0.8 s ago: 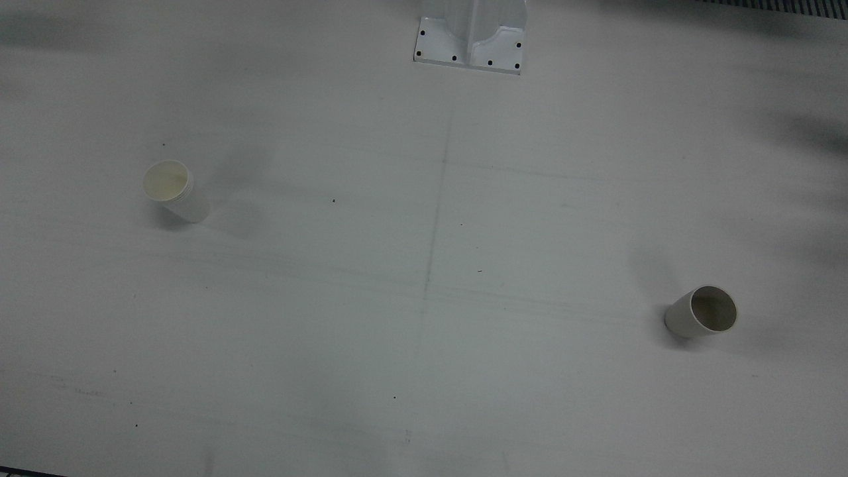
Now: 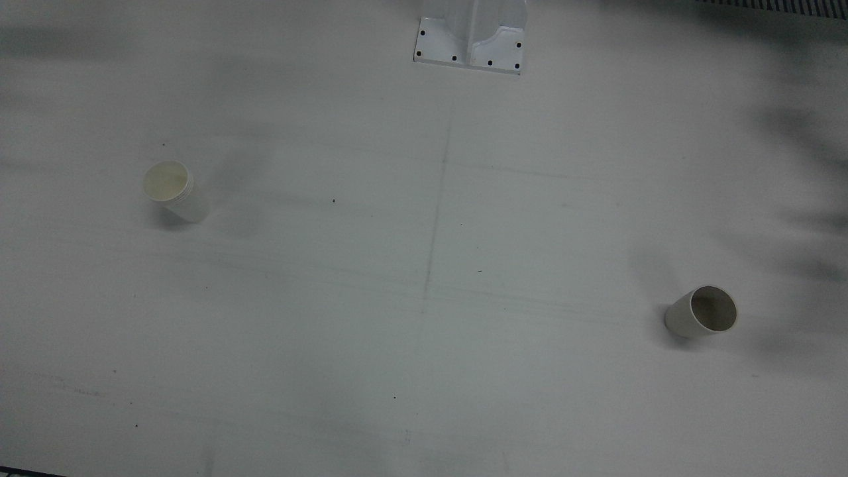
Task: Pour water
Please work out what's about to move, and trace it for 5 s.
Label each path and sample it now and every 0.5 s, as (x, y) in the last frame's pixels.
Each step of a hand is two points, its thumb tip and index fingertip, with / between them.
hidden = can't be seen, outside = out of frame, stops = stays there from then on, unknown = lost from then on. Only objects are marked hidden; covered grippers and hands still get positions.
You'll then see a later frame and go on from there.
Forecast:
right robot hand: outside outside (715, 226)/(721, 343) (709, 238)/(718, 357) (702, 249)/(714, 367) (697, 252)/(703, 362) (691, 256)/(691, 357) (686, 261)/(681, 351) (686, 273)/(684, 343) (685, 284)/(688, 335) (686, 288)/(690, 328)

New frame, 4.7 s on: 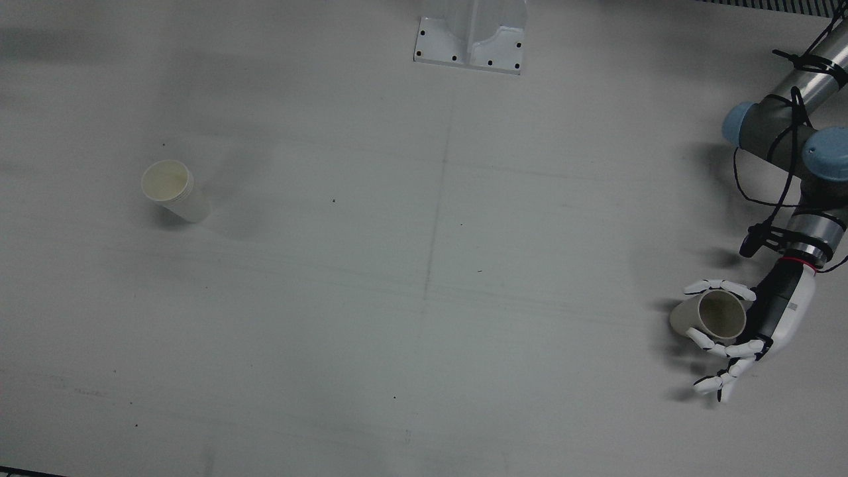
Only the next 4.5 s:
white paper cup: (175, 191) (175, 191) (175, 191) (175, 191) (175, 191) (175, 191) (183, 181) (193, 168) (130, 141) (27, 107)
grey-beige cup: (708, 315) (710, 310) (712, 304) (716, 302) (722, 303) (728, 303) (729, 302) (730, 301) (697, 292) (646, 279)
left robot hand: outside outside (109, 130)/(57, 224) (132, 135)/(86, 226) (169, 144)/(133, 229) (206, 153)/(179, 232) (213, 151)/(199, 221) (211, 146)/(210, 205) outside outside
right robot hand: (685, 290)/(689, 331) (687, 285)/(690, 325) (688, 280)/(691, 319) (693, 279)/(696, 318) (699, 280)/(702, 319) (705, 281)/(709, 320) (707, 279)/(711, 319) (707, 276)/(711, 316) (674, 267)/(676, 306) (623, 254)/(621, 291)

